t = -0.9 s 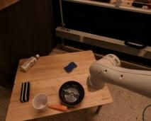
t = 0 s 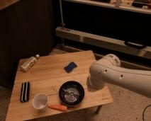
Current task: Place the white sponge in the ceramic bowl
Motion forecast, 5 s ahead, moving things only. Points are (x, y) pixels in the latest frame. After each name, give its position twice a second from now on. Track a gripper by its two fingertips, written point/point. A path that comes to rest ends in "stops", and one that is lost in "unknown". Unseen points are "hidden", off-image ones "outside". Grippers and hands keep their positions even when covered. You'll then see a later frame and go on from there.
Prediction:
robot's right gripper: (88, 87)/(90, 87) (88, 87)/(90, 87) (88, 87)/(90, 87) (84, 76)/(86, 76) (73, 65)/(78, 66) (65, 61)/(78, 65) (64, 61)/(78, 66) (63, 62)/(76, 66) (61, 63)/(74, 67) (62, 64)/(73, 69) (62, 66)/(74, 70)

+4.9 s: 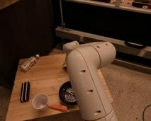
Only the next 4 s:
blue and white sponge: (71, 67) (71, 67) (71, 67) (73, 65) (77, 67) (77, 82) (74, 105) (74, 105) (69, 96)
robot's right gripper: (62, 65)/(74, 70) (65, 68)/(70, 70) (68, 69)/(68, 69) (73, 65)/(73, 66) (78, 67)/(79, 67) (78, 85)/(79, 85) (66, 108)/(78, 103) (64, 105)/(81, 99) (68, 91)/(86, 89)

